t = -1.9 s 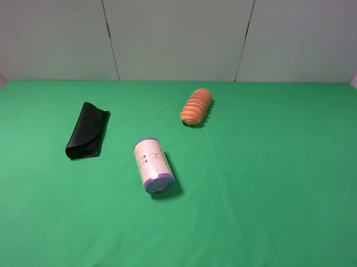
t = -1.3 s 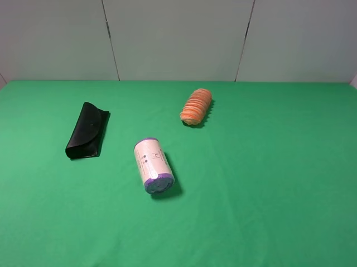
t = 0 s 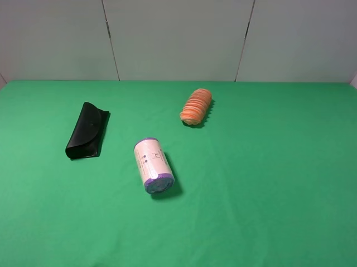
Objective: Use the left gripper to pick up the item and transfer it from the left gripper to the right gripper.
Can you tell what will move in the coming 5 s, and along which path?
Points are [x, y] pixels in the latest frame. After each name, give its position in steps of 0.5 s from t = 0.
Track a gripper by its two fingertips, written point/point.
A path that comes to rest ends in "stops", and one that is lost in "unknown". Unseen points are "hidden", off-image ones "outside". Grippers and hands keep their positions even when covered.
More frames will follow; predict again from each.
left gripper: outside outside [0, 128]/[39, 123] [21, 136]/[69, 132] [46, 146]/[91, 142] [57, 149]/[102, 147] [67, 148]/[109, 148] [68, 147]/[109, 149] [71, 146]/[102, 147] [72, 145]/[99, 147] [64, 143]/[92, 146]

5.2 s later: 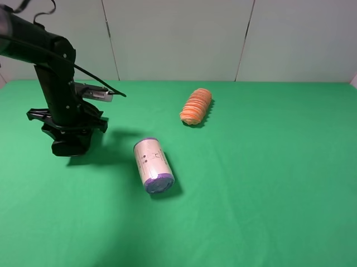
black glasses case: [77, 129] [65, 113] [60, 103] [78, 94] [118, 100] [156, 106] [186, 111] [204, 114] [214, 112] [224, 110] [232, 113]
left gripper: [58, 142]/[87, 146] [42, 127]/[74, 136] [34, 116]/[66, 128] [54, 108]/[78, 121] [90, 114]/[105, 128] [124, 119]/[133, 135] [151, 124]/[156, 141] [165, 129]/[170, 146] [173, 130]/[178, 147] [180, 130]/[187, 147] [187, 134]/[194, 151]
right gripper: outside outside outside outside outside outside [312, 122]/[300, 119] [266, 115]/[258, 114] [252, 115]/[246, 113] [238, 114]/[234, 112] [240, 114]/[236, 112]

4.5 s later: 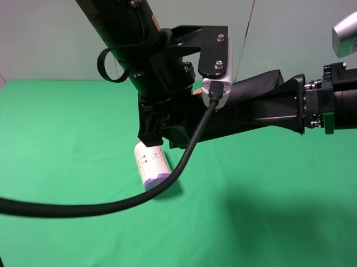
black glasses case: [224, 110] [232, 113] [240, 117] [245, 117] [247, 117] [249, 120] [250, 121] [251, 121] [251, 121] [253, 118] [254, 115]
left gripper: [181, 130]/[187, 147] [188, 134]/[195, 151] [195, 139]/[202, 156] [196, 140]/[203, 157] [192, 138]/[205, 160] [186, 138]/[207, 165] [158, 123]/[180, 148] [125, 105]/[145, 125] [100, 91]/[118, 108] outside outside
right gripper: [237, 113]/[233, 112] [240, 114]/[236, 112] [244, 115]/[238, 112] [247, 113]/[244, 111] [249, 112]/[247, 110] [251, 113]/[248, 111] [252, 114]/[249, 111] [252, 114]/[250, 111] [253, 113]/[251, 111] [254, 111]/[253, 108] [256, 109]/[255, 106]

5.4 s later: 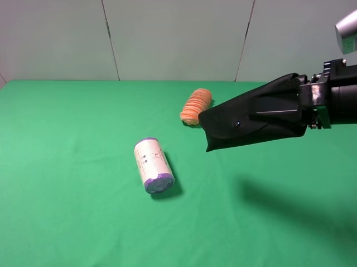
black glasses case: [255, 113] [258, 116] [263, 122] [272, 115] [281, 108] [290, 103] [297, 106] [303, 109] [298, 112] [289, 116] [282, 142]
right gripper: [257, 107]/[257, 104] [257, 108]/[258, 106] [261, 116]/[262, 112] [269, 110]/[272, 106] [278, 104]/[282, 99] [286, 100]/[291, 95] [291, 105]/[297, 99] [295, 109]/[302, 104] [289, 114]/[298, 108] [282, 118]/[290, 112] [264, 116]/[293, 113]

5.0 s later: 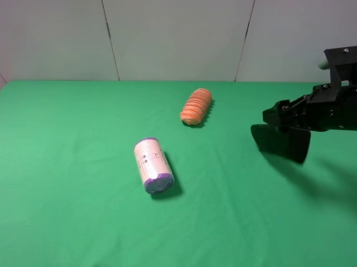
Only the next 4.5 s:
black glasses case: [282, 142] [259, 176] [254, 183] stops
right gripper: [264, 116]/[293, 113] [261, 118]/[288, 115] [253, 114]/[279, 112] [252, 111]/[276, 109] [284, 114]/[307, 110] [310, 117]/[332, 112] outside outside outside outside

